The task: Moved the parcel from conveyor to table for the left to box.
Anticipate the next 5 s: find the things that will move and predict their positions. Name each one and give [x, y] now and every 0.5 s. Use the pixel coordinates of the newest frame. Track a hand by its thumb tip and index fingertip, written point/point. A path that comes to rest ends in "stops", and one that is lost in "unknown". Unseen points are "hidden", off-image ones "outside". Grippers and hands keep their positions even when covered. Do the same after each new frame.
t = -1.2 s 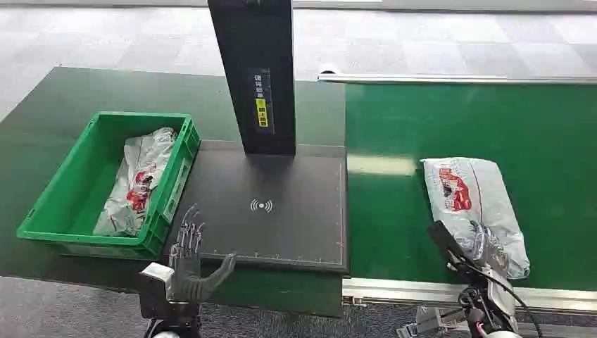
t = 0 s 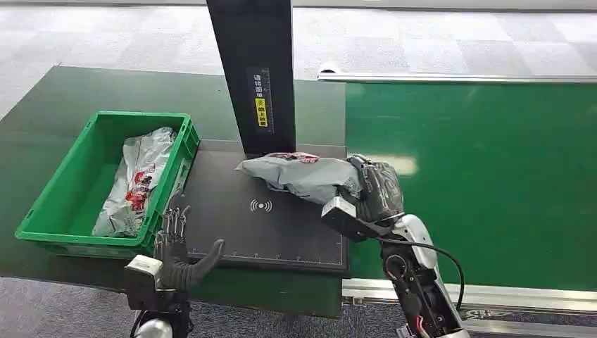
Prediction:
white plastic parcel with red print: [310, 178] [268, 196] [267, 216] [273, 234] [274, 236] [274, 237] [273, 237] [273, 237] [274, 237] [278, 237] [271, 230]
left robot hand: [222, 241]/[188, 207] [233, 233]/[201, 202] [251, 230]/[220, 189] [279, 237]/[262, 182] [301, 239]/[304, 201] [275, 201]/[275, 192] [205, 156]/[201, 149] [211, 167]/[207, 141] [255, 203]/[252, 164] [269, 217]/[269, 189] [256, 205]/[258, 195]
right robot hand: [340, 190]/[350, 161] [286, 213]/[293, 179] [301, 214]/[326, 164] [362, 194]/[395, 152] [386, 190]/[420, 152] [394, 194]/[429, 160] [404, 208]/[442, 176] [410, 216]/[450, 182] [411, 217]/[452, 183] [412, 214]/[453, 181] [414, 212]/[454, 180]

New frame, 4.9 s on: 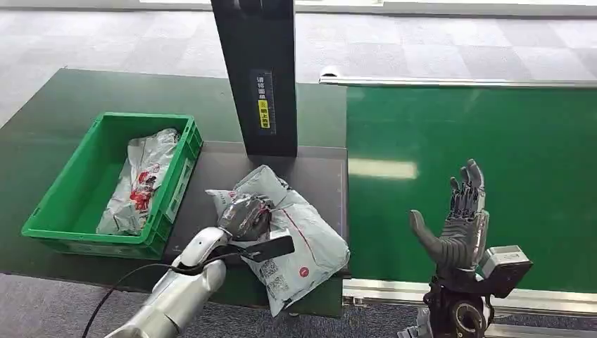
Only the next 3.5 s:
white plastic parcel with red print: [283, 237] [222, 199] [162, 162] [125, 143] [123, 152] [120, 161] stops
left robot hand: [270, 214]/[271, 204] [203, 172]/[202, 162] [136, 131]/[133, 120] [114, 121]/[105, 106] [158, 159]/[138, 132] [202, 197]/[171, 158] [221, 229]/[186, 191] [222, 251]/[188, 221]
right robot hand: [413, 211]/[453, 178] [416, 217]/[457, 184] [418, 223]/[461, 191] [414, 227]/[457, 196] [401, 230]/[439, 201] [387, 233]/[422, 205] [362, 246]/[395, 220] [335, 262]/[368, 236]

